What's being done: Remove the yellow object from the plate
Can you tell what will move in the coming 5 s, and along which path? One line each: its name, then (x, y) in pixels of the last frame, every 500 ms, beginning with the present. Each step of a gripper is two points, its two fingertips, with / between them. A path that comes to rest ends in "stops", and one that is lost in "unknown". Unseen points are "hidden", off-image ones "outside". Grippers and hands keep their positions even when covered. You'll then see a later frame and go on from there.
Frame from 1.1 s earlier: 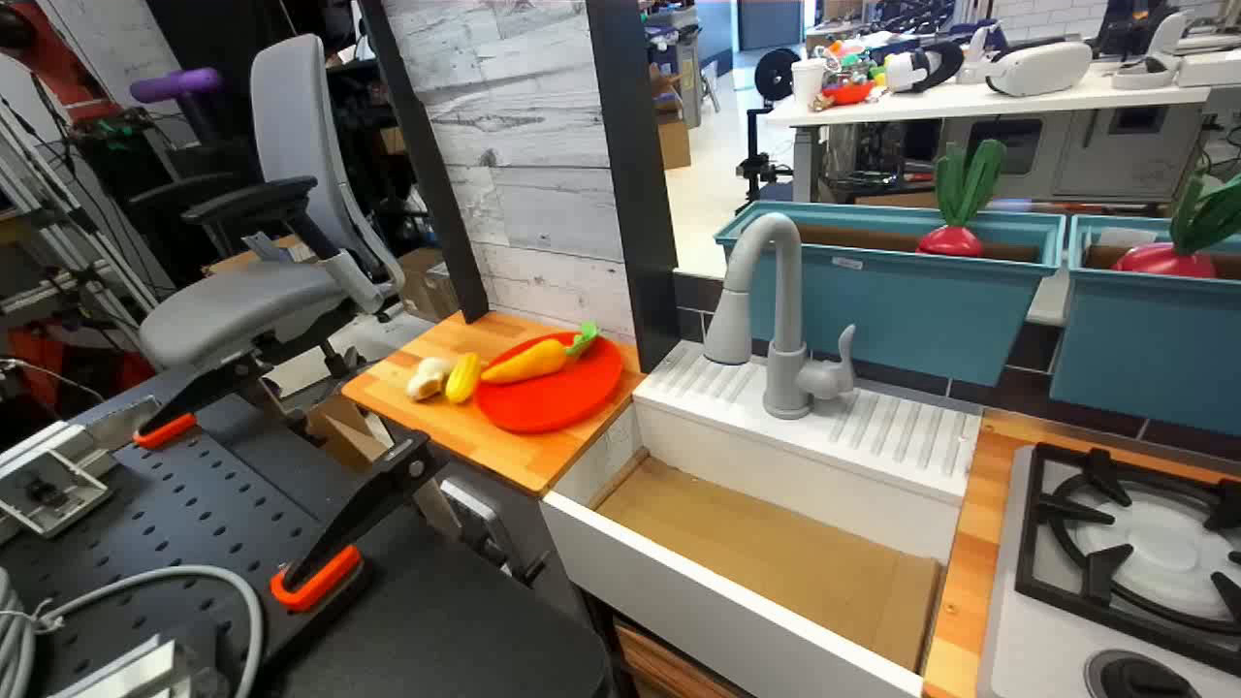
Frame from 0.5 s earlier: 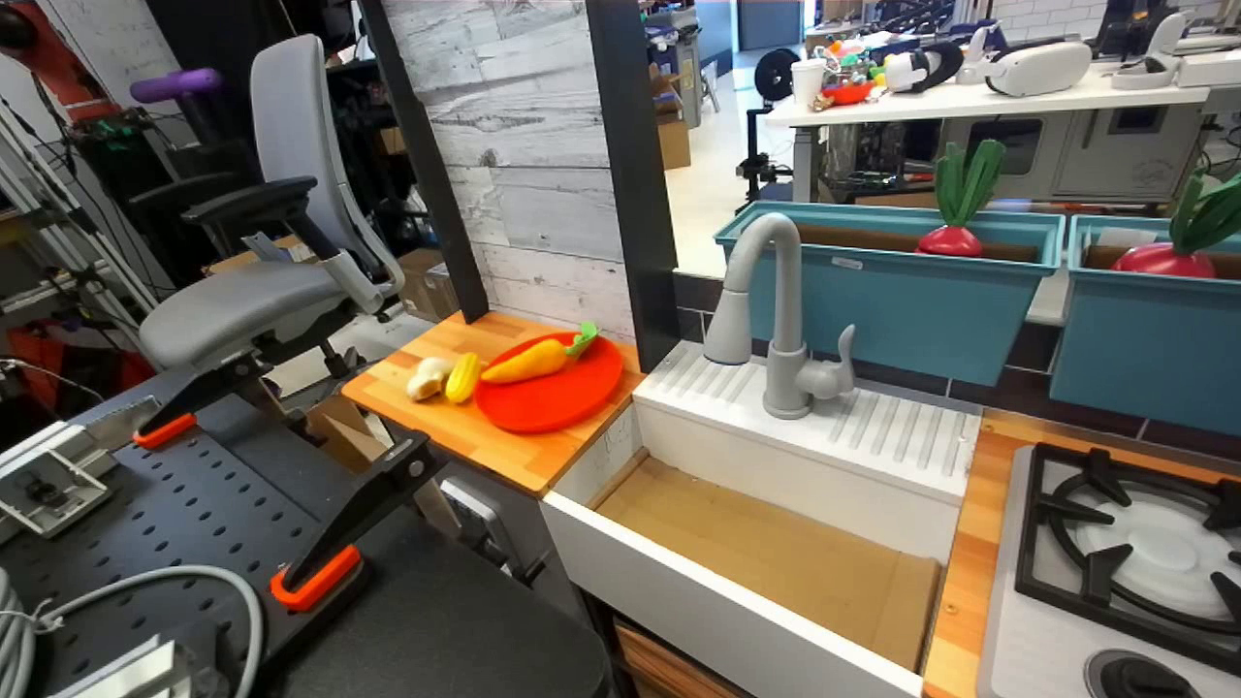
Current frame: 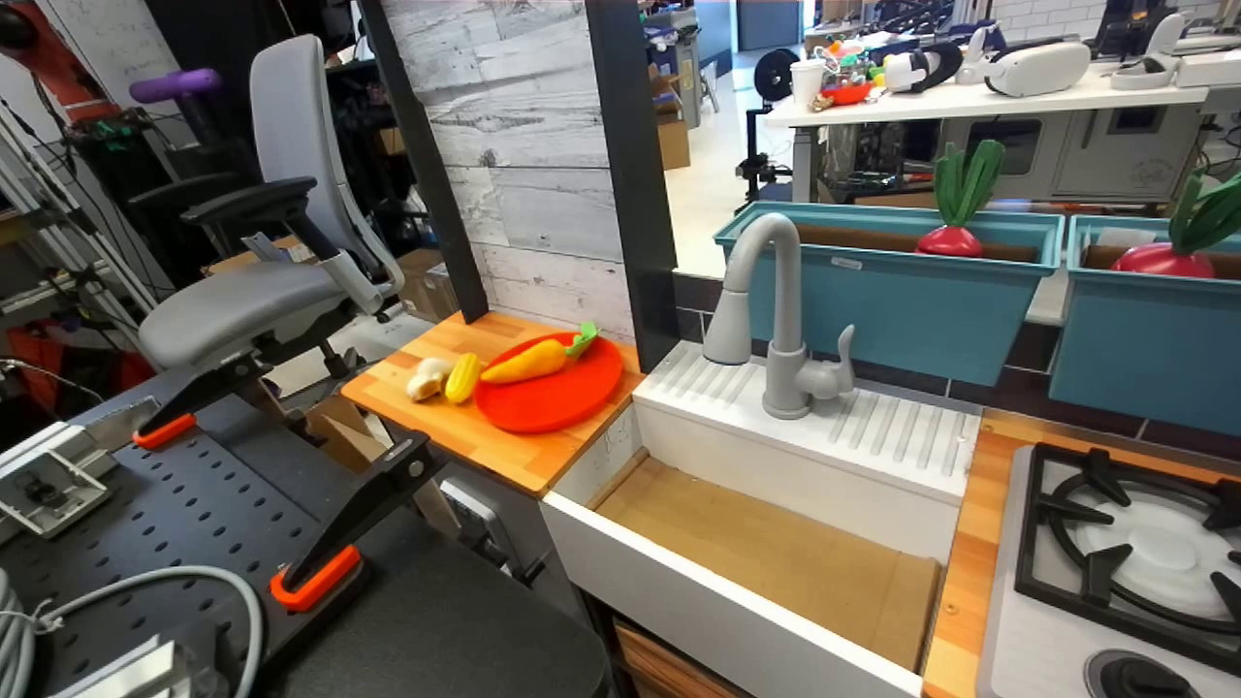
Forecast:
yellow-orange toy carrot: (537, 359) (537, 359) (537, 359) (537, 359) (538, 356) (532, 346) (496, 331) (461, 315) (441, 327) (430, 343) (436, 352)
gripper: outside (408, 179)/(370, 168) (469, 308)/(436, 281) (530, 352)/(501, 322) (552, 367)/(533, 345) (558, 338)/(554, 334) (530, 325)/(527, 322) (481, 302)/(477, 300) (446, 313)/(442, 311) (448, 339)/(441, 336) (461, 345)/(430, 337)

